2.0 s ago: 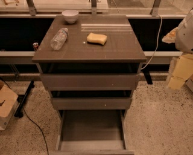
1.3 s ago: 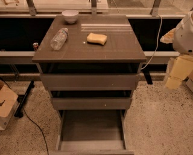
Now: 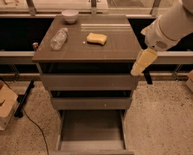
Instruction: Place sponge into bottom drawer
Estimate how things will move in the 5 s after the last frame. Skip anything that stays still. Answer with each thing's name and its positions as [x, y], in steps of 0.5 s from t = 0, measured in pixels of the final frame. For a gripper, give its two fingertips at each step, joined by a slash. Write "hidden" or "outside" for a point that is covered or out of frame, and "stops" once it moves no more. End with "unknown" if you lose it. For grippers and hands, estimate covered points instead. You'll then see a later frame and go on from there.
robot gripper: [134, 74]/[142, 32] [127, 65]/[137, 28] [122, 59]/[133, 25] [120, 59]/[132, 25] [113, 58]/[127, 27] [108, 54]/[121, 27] [102, 50]/[115, 27] [96, 49]/[108, 29] [93, 50]/[104, 31] [95, 46]/[101, 34] [99, 43]/[104, 33]

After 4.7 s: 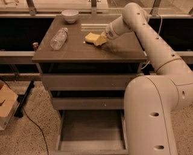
yellow sponge: [95, 39] [99, 37] [103, 35] [110, 46] [116, 69] [119, 91] [116, 94] [113, 99] [110, 106] [108, 112] [106, 116]
robot gripper: [96, 44]/[101, 35] [100, 42]/[106, 32] [105, 40]/[110, 29] [113, 53]/[117, 40] [119, 75]/[121, 61] [122, 98]/[124, 83] [119, 101]/[121, 86] [116, 106]/[118, 91] [113, 112]/[115, 98] [110, 118]/[112, 106] [108, 122]/[110, 111]

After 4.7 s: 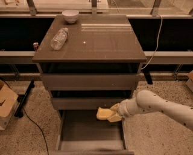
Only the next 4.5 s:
yellow sponge: [107, 114] [105, 117] [103, 120] [102, 123] [102, 126] [101, 128] [102, 130] [101, 131] [102, 133] [102, 134]
robot gripper: [109, 120]/[111, 109] [107, 123]/[109, 112] [105, 125]/[107, 114] [104, 128]/[106, 117] [103, 131]/[106, 121] [103, 133]/[105, 123] [103, 135]/[105, 126] [103, 136]/[105, 127] [103, 137]/[105, 127] [102, 138]/[106, 127]

